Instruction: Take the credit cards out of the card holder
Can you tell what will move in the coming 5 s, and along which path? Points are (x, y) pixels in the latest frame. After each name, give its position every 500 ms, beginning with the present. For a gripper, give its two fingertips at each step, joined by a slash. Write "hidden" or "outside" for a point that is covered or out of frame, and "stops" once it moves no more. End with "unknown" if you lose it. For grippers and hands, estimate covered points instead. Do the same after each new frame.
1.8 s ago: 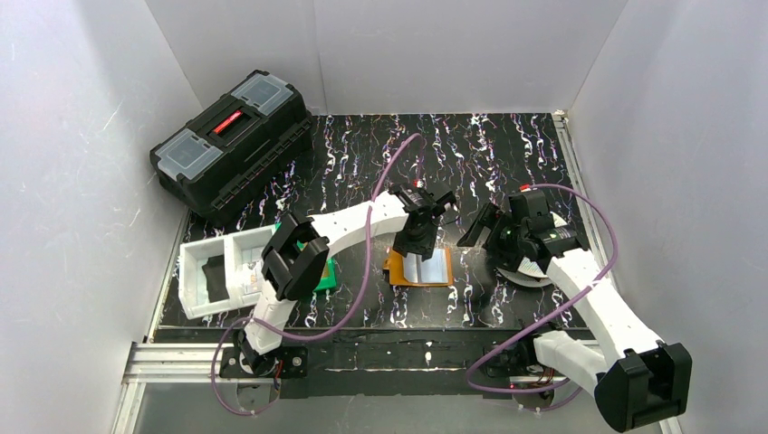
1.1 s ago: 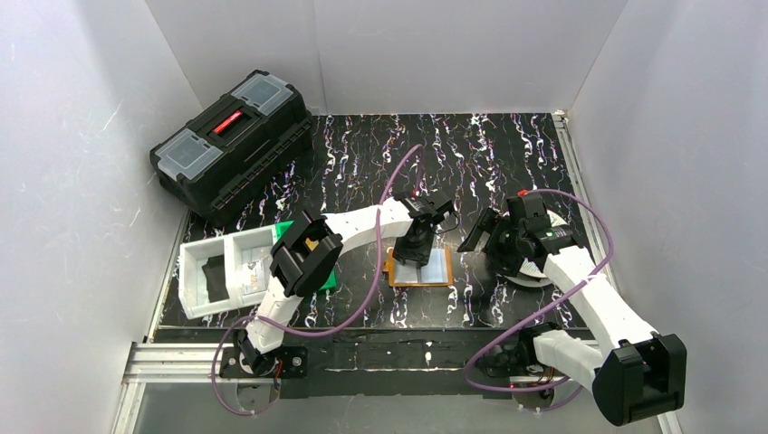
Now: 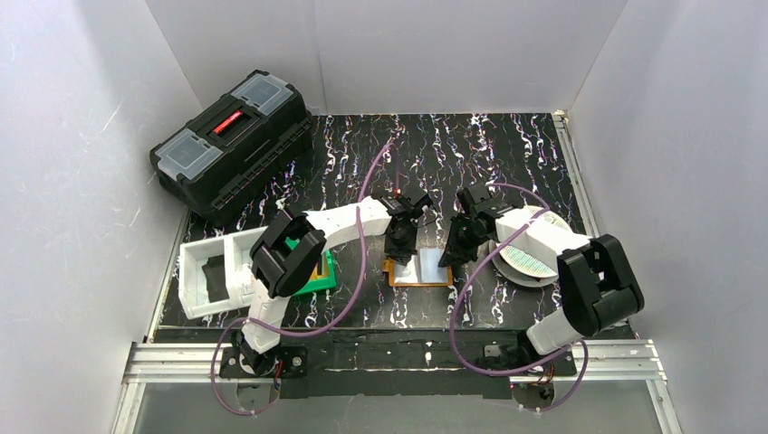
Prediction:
robot's right gripper: (440, 263)/(442, 264) (435, 268)/(436, 268) (421, 269)/(422, 269) (419, 269)/(420, 270) (419, 269)/(419, 269) (426, 259)/(432, 262) (429, 265)/(437, 268) (424, 264)/(434, 268) (421, 262)/(432, 267) (414, 261)/(425, 266) (411, 259)/(424, 264)

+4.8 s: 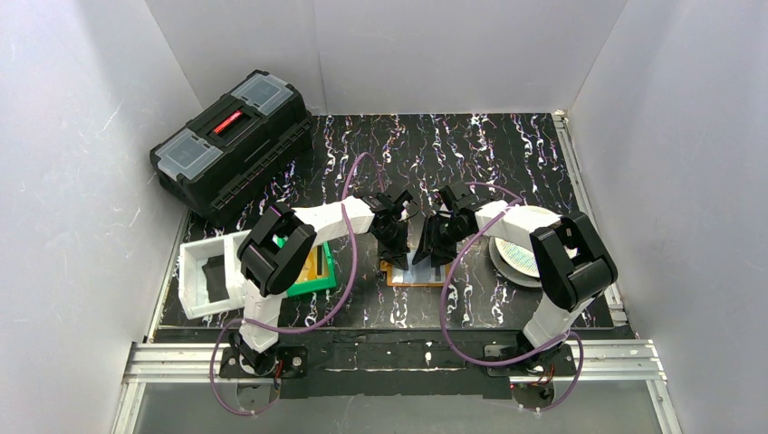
robot's left gripper: (407, 267)/(407, 267) (397, 264)/(400, 264) (379, 250)/(382, 250) (381, 253)/(384, 253) (401, 246)/(404, 246) (414, 255)/(418, 254) (418, 261)/(421, 260) (418, 261)/(421, 260) (416, 263)/(418, 262) stops
robot's right gripper: (413, 261)/(424, 266) (411, 259)/(424, 265) (394, 252)/(409, 257) (387, 257)/(402, 264) (401, 229)/(417, 238) (429, 255)/(436, 258) (435, 261)/(439, 263) (436, 264)/(439, 265) stops

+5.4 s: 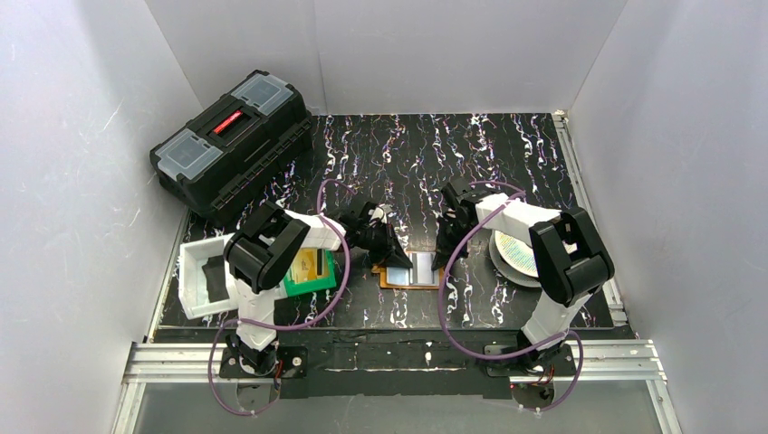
white card with black stripe: (422, 269) (421, 269) (420, 269) (419, 270) (419, 271) (419, 271) (415, 270) (408, 270) (401, 272) (396, 273) (394, 273)
robot's left gripper: (411, 266)/(411, 266) (406, 267)/(406, 267) (402, 267)/(402, 267) (401, 268)/(402, 267) (403, 269)/(407, 267) (410, 273)/(412, 272) (412, 273)/(412, 273) (402, 270)/(402, 270) (395, 272)/(395, 272) (389, 271)/(389, 271) (384, 271)/(384, 271)

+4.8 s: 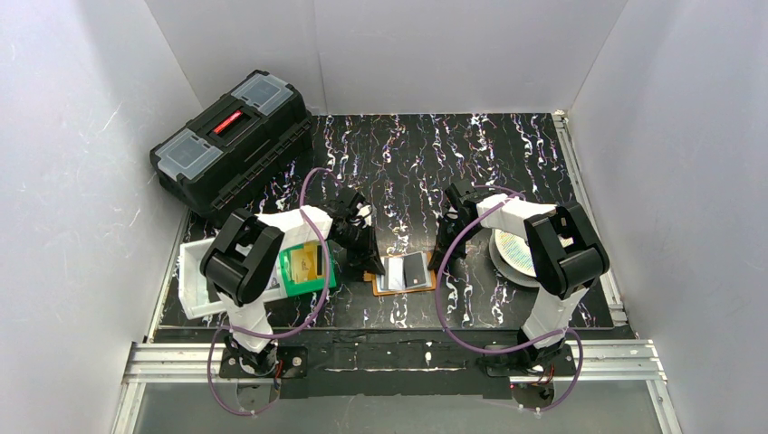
orange card holder: (403, 273) (404, 273) (412, 270) (414, 268) (415, 266) stops
white card with black stripe: (395, 273) (394, 273) (402, 269) (403, 264) (403, 264) (407, 265) (407, 265) (408, 264) (404, 264) (396, 265) (386, 259)
robot's left gripper: (382, 271)/(382, 271) (383, 273)/(383, 273) (395, 267)/(395, 267) (400, 261)/(400, 261) (400, 261)/(400, 261) (400, 263)/(400, 263) (399, 262)/(399, 262) (397, 264)/(397, 264) (393, 265)/(393, 265) (385, 262)/(385, 262) (376, 250)/(376, 250)
robot's right gripper: (430, 268)/(430, 268) (434, 264)/(437, 264) (411, 254)/(425, 258) (405, 260)/(418, 266) (404, 260)/(417, 268) (406, 260)/(418, 270) (409, 260)/(420, 270) (414, 265)/(421, 271) (419, 269)/(419, 269) (420, 270)/(420, 270) (421, 262)/(422, 262)

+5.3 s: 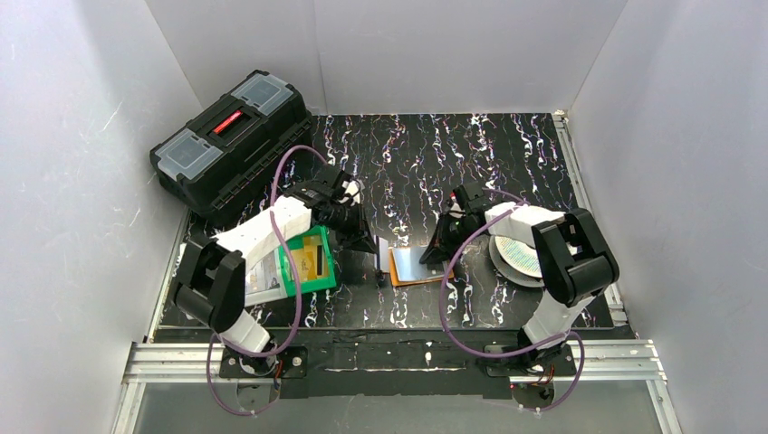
white card with black stripe: (382, 254) (341, 238) (306, 252) (272, 267) (259, 272) hidden hidden hidden hidden hidden hidden
robot's left gripper: (376, 249)/(376, 249) (336, 234)/(336, 234) (260, 254)/(260, 254) (249, 257)/(262, 255) (272, 235)/(293, 231) (386, 238)/(401, 238) (412, 247)/(421, 246) (420, 251)/(427, 250) (418, 256)/(425, 255) (426, 256)/(427, 255) (420, 260)/(420, 260)
robot's right gripper: (420, 261)/(421, 261) (406, 242)/(419, 250) (405, 243)/(422, 252) (408, 244)/(429, 253) (411, 243)/(438, 253) (430, 241)/(454, 253) (438, 246)/(454, 255) stops

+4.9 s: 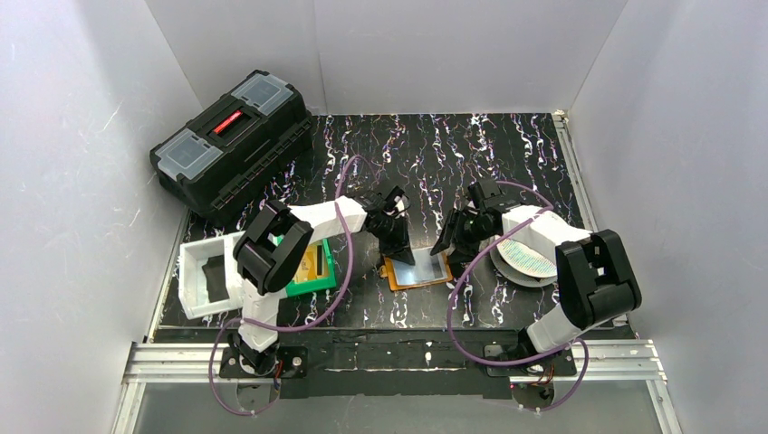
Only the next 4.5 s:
robot's left gripper: (414, 261)/(414, 261) (412, 260)/(412, 260) (412, 260)/(412, 260) (404, 261)/(408, 259) (395, 252)/(396, 252) (386, 252)/(386, 252) (388, 251)/(388, 251) (405, 253)/(407, 253) (417, 257)/(419, 256) (414, 263)/(417, 262)
robot's right gripper: (431, 252)/(447, 261) (423, 256)/(438, 264) (421, 259)/(426, 262) (421, 260)/(424, 261) (410, 256)/(417, 260) (393, 261)/(402, 265) (388, 259)/(399, 265) (411, 238)/(422, 244) (433, 258)/(436, 259) (434, 263)/(436, 263)

